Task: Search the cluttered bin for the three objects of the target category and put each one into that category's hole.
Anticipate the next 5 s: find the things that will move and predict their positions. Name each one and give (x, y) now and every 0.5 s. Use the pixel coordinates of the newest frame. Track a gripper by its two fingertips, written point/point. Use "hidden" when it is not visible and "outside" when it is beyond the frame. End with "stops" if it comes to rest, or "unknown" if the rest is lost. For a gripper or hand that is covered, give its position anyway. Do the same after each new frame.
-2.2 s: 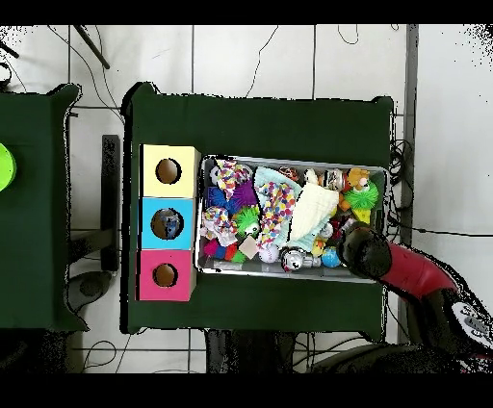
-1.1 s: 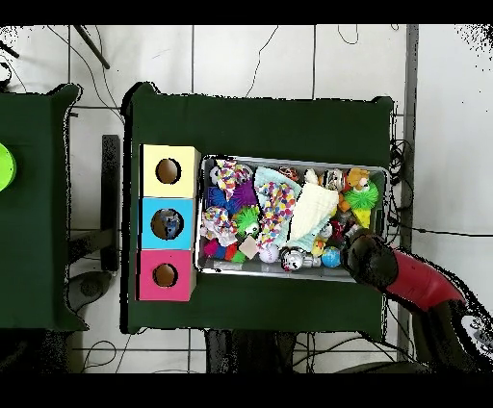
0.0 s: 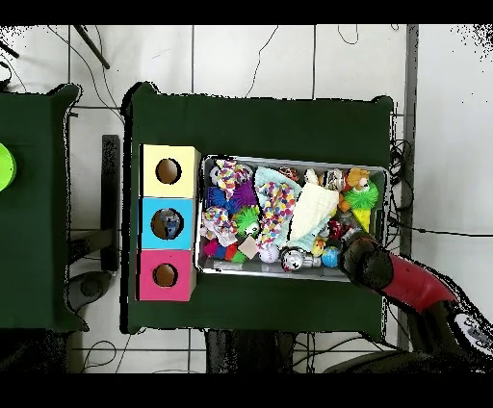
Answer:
crushed clear plastic bottle: (352, 234) (354, 228) (354, 223) (353, 221) (351, 220) stops
gripper: (352, 228)/(363, 237) (357, 220)/(369, 228) (363, 218)/(363, 218) (363, 218)/(363, 218) (358, 222)/(358, 222) (349, 241)/(349, 241) (350, 241)/(350, 241) (345, 236)/(358, 244) stops

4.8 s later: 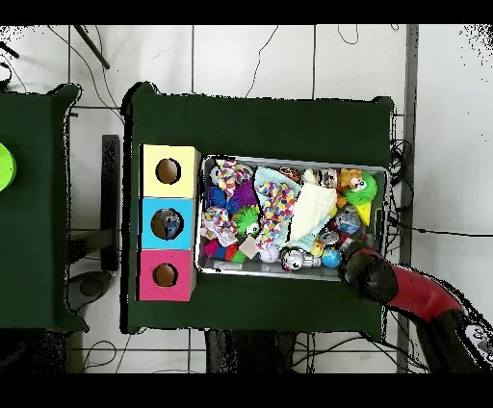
crushed clear plastic bottle: (347, 221) (347, 219) (350, 217) (353, 214) (358, 208) (361, 204) (363, 199) (363, 196) (363, 195) (364, 194) (363, 201)
gripper: (346, 236)/(357, 243) (344, 233)/(356, 240) (345, 230)/(356, 236) (343, 220)/(355, 227) (346, 214)/(358, 221) (349, 210)/(361, 217) (353, 208)/(365, 215) (358, 209)/(358, 209) (358, 209)/(358, 209) (350, 205)/(361, 211) (341, 206)/(354, 212)

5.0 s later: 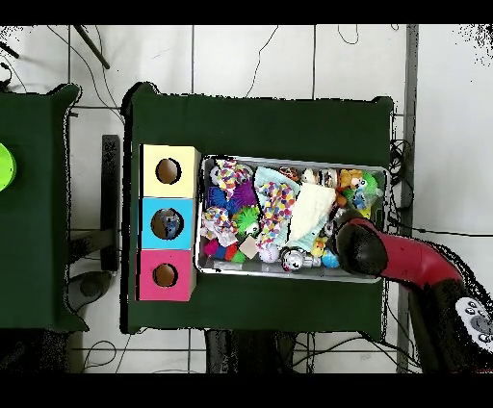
crushed clear plastic bottle: (363, 201) (361, 202) (360, 202) (360, 202) (361, 202) (362, 202) (361, 201) (353, 212) (350, 216) stops
gripper: (341, 206)/(354, 212) (344, 206)/(358, 213) (354, 212)/(368, 220) (361, 215)/(374, 223) (365, 213)/(378, 221) (371, 201)/(384, 209) (374, 188)/(387, 196) (368, 185)/(381, 193) (364, 186)/(377, 194) (365, 186)/(378, 194) (363, 192)/(376, 200)

